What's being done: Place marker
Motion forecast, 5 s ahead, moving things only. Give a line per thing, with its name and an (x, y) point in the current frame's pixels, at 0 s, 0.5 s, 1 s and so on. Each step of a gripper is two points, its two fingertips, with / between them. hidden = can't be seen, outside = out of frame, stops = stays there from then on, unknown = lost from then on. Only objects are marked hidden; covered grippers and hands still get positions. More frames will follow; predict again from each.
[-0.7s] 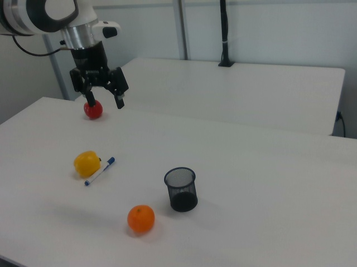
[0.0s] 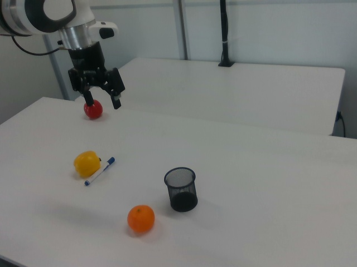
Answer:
blue and white marker: (100, 171) (100, 171) (100, 171) (100, 171) (100, 171) (100, 171) (100, 171) (99, 167) (99, 161) (99, 155) (102, 139)
gripper: (118, 108)/(93, 105) (116, 111)/(95, 107) (119, 131)/(99, 126) (124, 150)/(105, 145) (123, 160)/(107, 154) (123, 164)/(109, 159) (121, 165)/(110, 161) (117, 165)/(113, 164) (117, 163)/(114, 162) (114, 146)/(111, 145) (119, 130)/(116, 129)

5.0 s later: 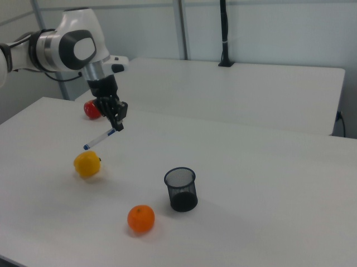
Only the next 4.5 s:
blue and white marker: (102, 137) (139, 137) (160, 143) (172, 153) (183, 163) (186, 171) (184, 179) (182, 183) stops
gripper: (121, 130)/(118, 129) (158, 132)/(154, 131) (190, 124)/(186, 122) (201, 138)/(197, 136) (205, 152)/(201, 150) (206, 153)/(201, 151) (208, 153)/(195, 148) (202, 147)/(183, 140) (167, 122)/(146, 117) (122, 118)/(100, 115)

